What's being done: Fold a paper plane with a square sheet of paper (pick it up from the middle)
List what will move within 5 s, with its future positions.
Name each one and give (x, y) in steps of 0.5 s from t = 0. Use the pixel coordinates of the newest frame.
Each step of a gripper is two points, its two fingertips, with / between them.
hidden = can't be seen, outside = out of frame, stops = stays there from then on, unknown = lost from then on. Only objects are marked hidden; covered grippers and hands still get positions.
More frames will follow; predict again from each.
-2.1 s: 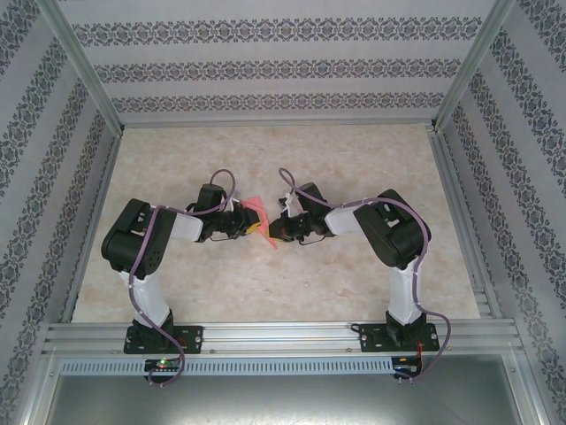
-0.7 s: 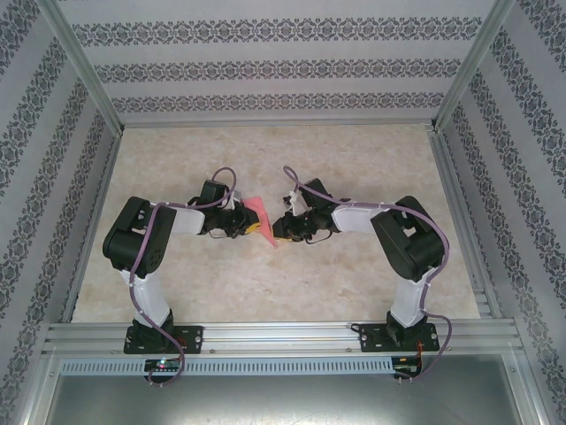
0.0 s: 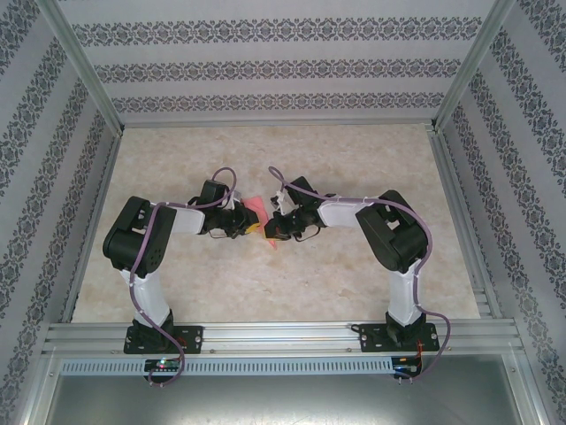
robot's left gripper: (259, 226)/(261, 223) (259, 226)/(261, 224) (259, 226)/(261, 224) (259, 226)/(261, 224) (259, 226)/(261, 224) (259, 225)/(261, 223) (261, 214)/(265, 212) (260, 215)/(263, 213) (234, 200)/(237, 197) (228, 200)/(237, 194) (245, 226)/(262, 217)
robot's right gripper: (265, 237)/(265, 237) (267, 240)/(267, 240) (269, 239)/(269, 239) (273, 247)/(273, 247) (272, 245)/(272, 245) (267, 238)/(267, 238) (268, 238)/(268, 238) (269, 240)/(269, 240) (273, 244)/(273, 244) (264, 230)/(272, 231) (285, 218)/(305, 221)

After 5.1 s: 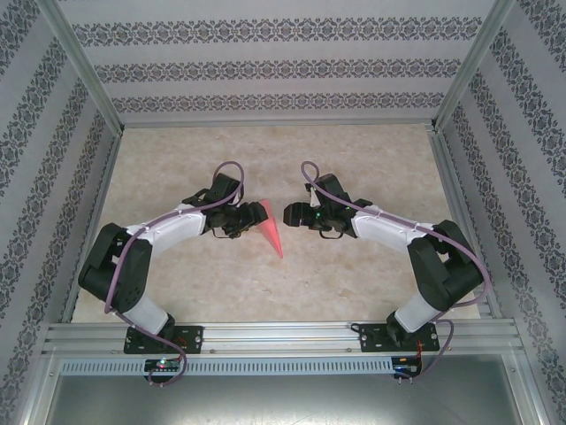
pink folded paper plane: (266, 222) (266, 223) (263, 229) (263, 223) (259, 224) (256, 228) (256, 229) (256, 229) (257, 230) (262, 229) (276, 208)
robot's left gripper: (248, 229)/(265, 219) (253, 230)/(261, 226) (252, 238)/(254, 236) (255, 235)/(255, 235) (248, 232)/(249, 231) (246, 237)/(247, 236) (246, 237)/(247, 236) (246, 237)/(247, 236) (246, 237)/(248, 236) (232, 234)/(245, 226) (208, 236)/(231, 220)
robot's right gripper: (287, 218)/(306, 221) (288, 217)/(307, 220) (271, 227)/(285, 226) (268, 228)/(284, 229) (265, 235)/(280, 237) (259, 235)/(276, 236) (258, 240)/(273, 241) (253, 242)/(266, 241) (258, 244)/(269, 243) (261, 243)/(267, 242) (286, 216)/(286, 216)

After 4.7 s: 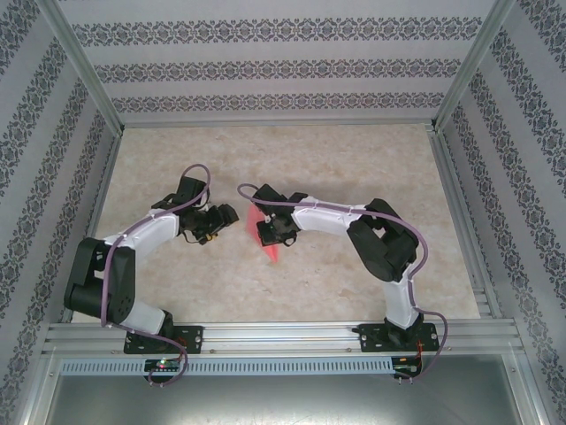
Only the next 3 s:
pink folded paper plane: (264, 228) (284, 194) (289, 193) stops
robot's left gripper: (218, 234)/(236, 221) (205, 237)/(230, 222) (192, 209)/(220, 197) (158, 185)/(189, 171) (135, 219)/(165, 206) (152, 209)/(182, 203) (162, 205)/(192, 202)
robot's right gripper: (269, 240)/(270, 239) (294, 199)/(296, 199) (291, 205)/(296, 204) (301, 170)/(329, 169) (384, 198)/(416, 204) (379, 191)/(410, 196) (367, 192)/(397, 193)

